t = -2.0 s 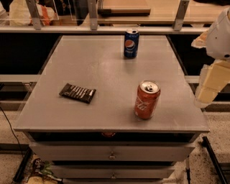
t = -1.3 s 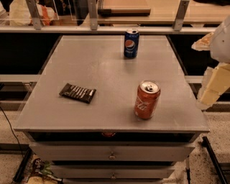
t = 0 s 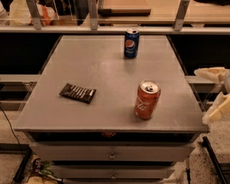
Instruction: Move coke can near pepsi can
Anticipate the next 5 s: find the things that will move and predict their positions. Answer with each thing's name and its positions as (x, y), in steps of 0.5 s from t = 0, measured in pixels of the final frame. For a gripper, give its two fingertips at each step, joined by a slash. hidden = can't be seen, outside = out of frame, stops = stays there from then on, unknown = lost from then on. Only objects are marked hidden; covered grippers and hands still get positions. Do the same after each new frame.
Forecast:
red coke can: (147, 100) (147, 100) (147, 100) (147, 100) (147, 100) (147, 101) (146, 102) (146, 103) (147, 102) (148, 95) (147, 87)
robot gripper: (204, 122)/(195, 72) (202, 124)/(191, 75) (193, 130)/(179, 81) (181, 133)/(164, 83) (171, 133)/(156, 82) (160, 123)/(153, 86) (149, 114)/(150, 89) (149, 114)/(150, 90) (149, 114)/(150, 89) (150, 106)/(152, 83) (149, 98)/(150, 75)

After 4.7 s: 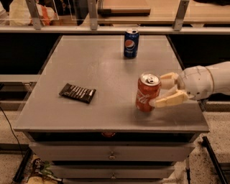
red coke can: (148, 92) (146, 84) (147, 74) (150, 62) (155, 48) (154, 45) (151, 46) (148, 47) (146, 46) stops
robot gripper: (150, 103)/(152, 80) (148, 95)/(150, 73) (148, 84)/(150, 64) (150, 70)/(152, 54) (153, 55)/(155, 42) (152, 51)/(154, 40) (149, 51)/(151, 42) (146, 52)/(148, 43) (144, 52)/(147, 43) (143, 53)/(146, 43) (142, 54)/(146, 43)

